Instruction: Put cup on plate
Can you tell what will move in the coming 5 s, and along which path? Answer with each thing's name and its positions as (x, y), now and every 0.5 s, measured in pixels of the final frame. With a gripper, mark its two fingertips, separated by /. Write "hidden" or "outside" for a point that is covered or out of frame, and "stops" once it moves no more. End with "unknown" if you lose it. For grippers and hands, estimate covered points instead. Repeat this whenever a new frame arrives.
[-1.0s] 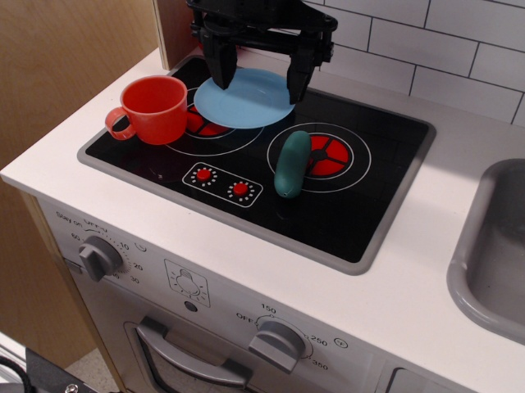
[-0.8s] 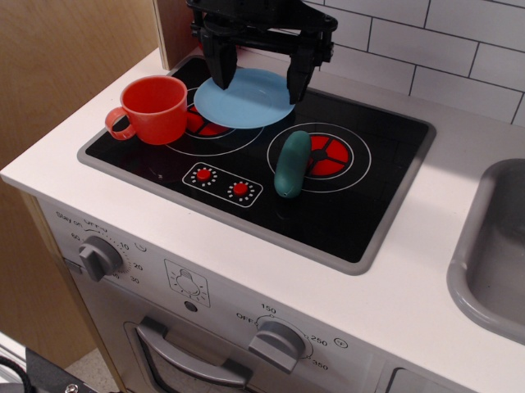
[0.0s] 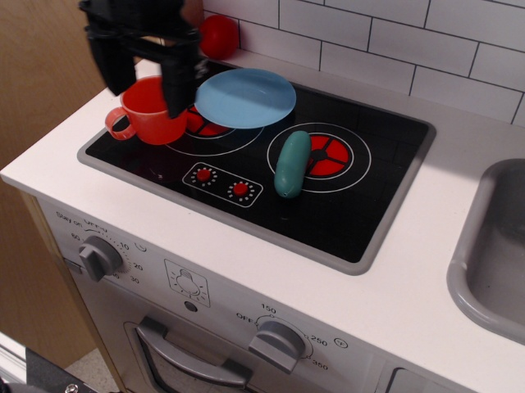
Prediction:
red cup: (150, 111) (150, 111) (150, 111) (150, 111) (158, 111) (170, 93) (214, 64) (243, 73) (248, 84) stops
black robot gripper: (117, 93)/(175, 116) (59, 92)/(99, 121) (78, 101)/(116, 131) (98, 120)/(134, 149) (112, 136)/(130, 151) (125, 122)/(141, 132) (174, 97)/(193, 103) (205, 103)/(226, 108) (210, 107)/(236, 114) (187, 95)/(245, 110) (173, 93)/(232, 110)

